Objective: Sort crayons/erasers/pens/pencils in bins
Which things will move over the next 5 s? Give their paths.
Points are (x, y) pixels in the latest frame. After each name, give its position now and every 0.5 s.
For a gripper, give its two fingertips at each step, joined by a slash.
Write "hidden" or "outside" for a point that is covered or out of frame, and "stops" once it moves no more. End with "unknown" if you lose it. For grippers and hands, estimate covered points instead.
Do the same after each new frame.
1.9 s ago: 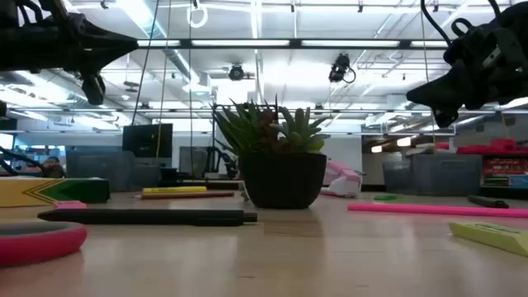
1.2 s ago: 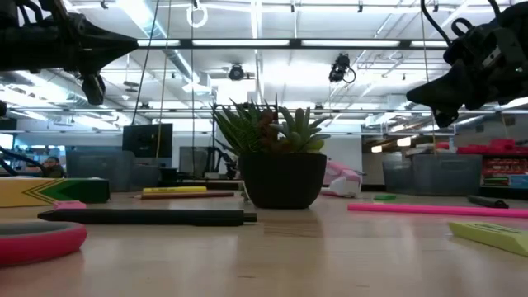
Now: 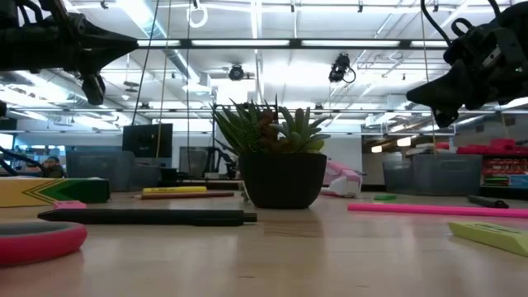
robot's left gripper: (139, 45)/(137, 41) outside outside outside outside outside (199, 17)/outside (200, 16)/outside (192, 7)/outside stops
robot's right gripper: (406, 98)/(405, 99) (406, 98)/(405, 100) (406, 99)/(405, 100) (400, 55)/(399, 57) (370, 49)/(370, 51) (295, 18)/(295, 19) (319, 44)/(320, 48) (354, 82)/(351, 92) (394, 151)/(380, 155) (391, 182)/(375, 180) (391, 191)/(374, 188)

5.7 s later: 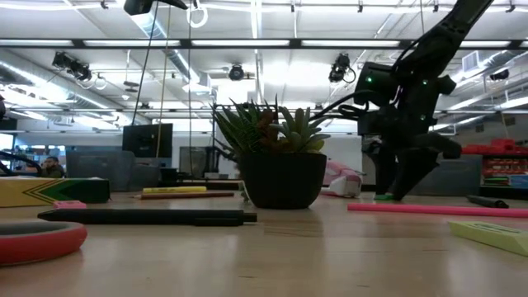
small green eraser: (384, 197) (381, 196) (380, 192) (381, 160) (380, 136) (402, 141) (407, 141) hidden hidden hidden hidden
robot's left gripper: (187, 10)/outside (185, 1)/outside stops
robot's right gripper: (393, 201)/(379, 198) (390, 206)/(381, 205) (380, 190)/(377, 190) (381, 156)/(379, 157) (380, 135)/(381, 136) (403, 139)/(407, 139) (404, 140)/(414, 139) (394, 139)/(410, 140) (341, 122)/(356, 129) (326, 146)/(349, 152) (322, 165)/(350, 170)

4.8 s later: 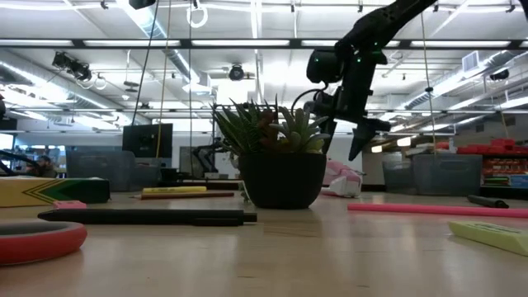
pink and white stapler: (337, 179) (340, 177) (343, 174) (346, 172) (379, 127) (446, 64) (525, 37) hidden hidden hidden hidden
robot's right gripper: (323, 154)/(349, 161) (322, 177)/(350, 181) (326, 177)/(341, 179) (338, 169)/(350, 170) (358, 121)/(372, 125) (431, 55)/(453, 63) outside outside outside outside outside

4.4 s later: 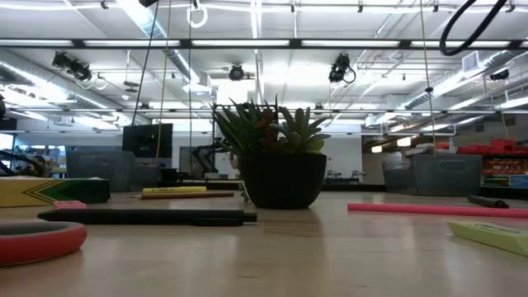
robot's right gripper: outside outside outside outside outside (433, 51)/(433, 68) (431, 109)/(419, 117) (526, 175)/(502, 180) outside outside outside

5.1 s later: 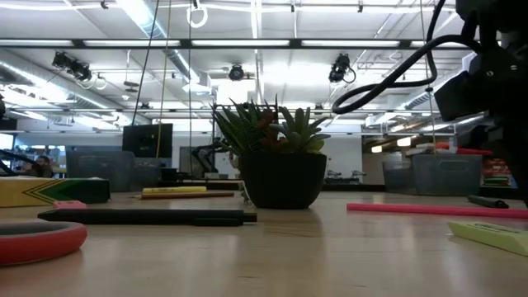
pink pencil: (446, 210) (449, 196) (438, 200) (426, 185) (412, 63) hidden hidden hidden hidden hidden hidden
robot's left gripper: outside outside outside outside (221, 4)/outside outside outside outside outside outside outside
robot's right gripper: outside outside (524, 207)/(523, 207) (518, 204)/(518, 204) (497, 76)/(497, 76) outside outside outside outside outside outside

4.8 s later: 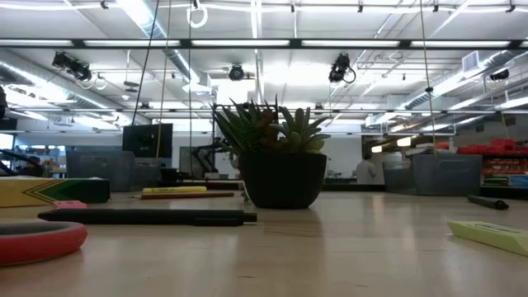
pink pencil: hidden hidden hidden (302, 132) (302, 132) (302, 132) (297, 112) (288, 78) (279, 44) hidden hidden
robot's left gripper: outside outside outside (257, 15)/outside outside outside outside outside outside outside outside
robot's right gripper: outside outside outside (370, 12)/(368, 25) (343, 97)/(328, 94) (321, 155)/(304, 147) (322, 154)/(305, 147) (318, 152)/(311, 149) (311, 116)/(308, 116) outside outside

